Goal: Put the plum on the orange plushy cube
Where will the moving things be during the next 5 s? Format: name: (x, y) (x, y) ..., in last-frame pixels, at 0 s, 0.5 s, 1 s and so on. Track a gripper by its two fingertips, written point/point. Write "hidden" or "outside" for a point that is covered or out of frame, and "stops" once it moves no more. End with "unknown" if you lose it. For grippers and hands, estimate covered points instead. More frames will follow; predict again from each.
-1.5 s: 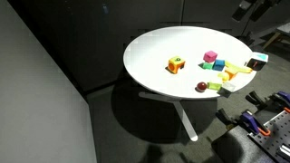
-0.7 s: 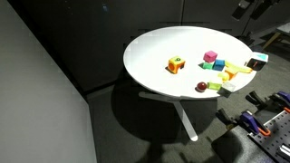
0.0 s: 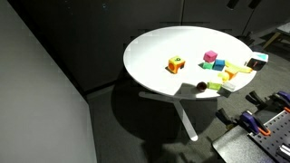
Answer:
gripper: (252, 9)/(231, 9) (249, 9)/(228, 11) (247, 18)/(227, 22) (245, 26)/(227, 30) (245, 27)/(227, 30) (244, 29)/(226, 33) (242, 39)/(225, 43) (239, 47)/(225, 53) (233, 53)/(223, 61) (220, 55)/(214, 65) (212, 59)/(207, 68)

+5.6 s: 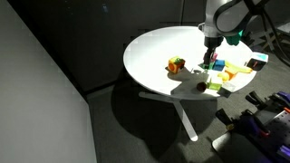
dark red plum: (202, 86) (202, 86) (202, 86) (202, 86) (202, 86) (202, 86) (202, 86) (202, 86) (202, 85) (202, 77) (203, 68)
gripper: (211, 59)/(207, 68) (205, 64)/(202, 73) (200, 67)/(198, 77) (200, 71)/(198, 81) (200, 74)/(199, 84) (201, 77)/(202, 88) (203, 80)/(204, 90) (204, 82)/(205, 92) (204, 84)/(205, 90) (207, 76)/(207, 83) (208, 67)/(207, 72)

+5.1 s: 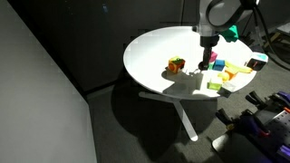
dark red plum: (203, 66) (197, 60) (192, 56) (187, 54) (181, 54) (177, 57) stops
gripper: (207, 64)/(206, 70) (202, 58)/(199, 63) (197, 55)/(194, 59) (191, 53)/(188, 57) (185, 53)/(181, 57) (181, 54)/(178, 58) stops

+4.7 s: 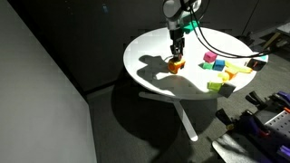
gripper: (182, 55)/(178, 59) (183, 54)/(178, 60) (184, 53)/(177, 59) (183, 51)/(177, 57) (184, 47)/(177, 53) (189, 47)/(179, 53) (196, 47)/(185, 54) (203, 45)/(191, 51) (208, 41)/(195, 47) (211, 36)/(198, 43) (213, 34)/(199, 41)

